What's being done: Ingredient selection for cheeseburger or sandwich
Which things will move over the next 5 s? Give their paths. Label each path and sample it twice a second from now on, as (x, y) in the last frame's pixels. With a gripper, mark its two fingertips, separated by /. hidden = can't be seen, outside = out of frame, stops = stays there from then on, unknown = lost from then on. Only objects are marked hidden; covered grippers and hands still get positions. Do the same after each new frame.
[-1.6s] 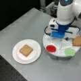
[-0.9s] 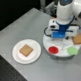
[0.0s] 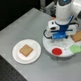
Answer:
red tomato slice: (57, 52) (59, 52) (60, 52) (61, 53) (62, 53) stops
green lettuce leaf: (75, 49) (76, 48) (77, 47) (77, 46) stops
bread slice: (77, 36) (77, 35) (76, 34) (76, 33) stops
gripper: (55, 39)/(66, 38) (55, 40)/(65, 38) (55, 40)/(65, 38) (55, 41)/(65, 38) (55, 40)/(65, 37) (55, 39)/(65, 36) (55, 37)/(66, 34) (55, 33)/(67, 31) (52, 30)/(64, 30) (47, 26)/(57, 26) (42, 22)/(51, 22)

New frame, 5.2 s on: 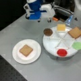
gripper: (40, 22)/(49, 22) (37, 26)/(44, 25) (38, 27)/(44, 26) (39, 28)/(43, 27) (41, 30)/(45, 29) (42, 31)/(46, 29) (44, 32)/(47, 30) (45, 33)/(49, 30) (46, 33)/(49, 30) (46, 33)/(50, 30) (46, 33)/(50, 30)

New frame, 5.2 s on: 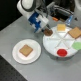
brown burger patty: (48, 32) (48, 32) (48, 32) (49, 32) (48, 30) (47, 27) (45, 29) (41, 33) (36, 36) (31, 37) (26, 41)
gripper: (46, 33)/(50, 30) (46, 32)/(50, 30) (47, 32)/(49, 30) (48, 31)/(48, 31) (48, 30)/(48, 30) (47, 26)/(47, 26) (44, 27)/(44, 27) (41, 32)/(41, 32) (36, 35)/(36, 35) (31, 36)/(31, 36) (25, 40)/(26, 40)

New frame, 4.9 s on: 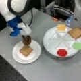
brown burger patty: (27, 40) (24, 43) (22, 45) (24, 47) (24, 48) (26, 50) (28, 52) stops
gripper: (26, 39)/(27, 39) (23, 41)/(23, 41) (21, 44)/(22, 44) (23, 46)/(23, 46) (24, 47)/(24, 47) (23, 47)/(24, 47) (22, 46)/(26, 47) (21, 43)/(26, 43) (20, 39)/(25, 38) (19, 35)/(25, 36) (24, 34)/(31, 36)

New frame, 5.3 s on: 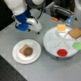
gripper: (30, 31)/(38, 34) (43, 27)/(51, 31) (48, 28)/(57, 33) (51, 31)/(61, 36) (54, 32)/(63, 37) (56, 33)/(65, 38) (57, 34)/(67, 39) (57, 35)/(67, 40) (57, 35)/(66, 40) (57, 36)/(66, 40) (57, 36)/(67, 41)

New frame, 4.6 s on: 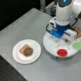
red tomato slice: (62, 53) (61, 53) (61, 53) (62, 53) (65, 52) (67, 52) (69, 52) (70, 51) (72, 51) (74, 50) (74, 50)
green lettuce leaf: (78, 46) (77, 47) (77, 47) (78, 46) (79, 44) (79, 42) (79, 41) (79, 39) (79, 38) (78, 37) (78, 36)
bread slice: (76, 33) (76, 34) (76, 34) (75, 33) (74, 32) hidden hidden hidden hidden hidden hidden
gripper: (57, 36)/(66, 41) (58, 36)/(67, 41) (59, 38)/(69, 41) (58, 38)/(69, 41) (58, 38)/(69, 40) (57, 38)/(68, 39) (57, 39)/(68, 39) (57, 39)/(68, 39) (57, 40)/(68, 38) (56, 40)/(67, 37) (56, 40)/(66, 37)

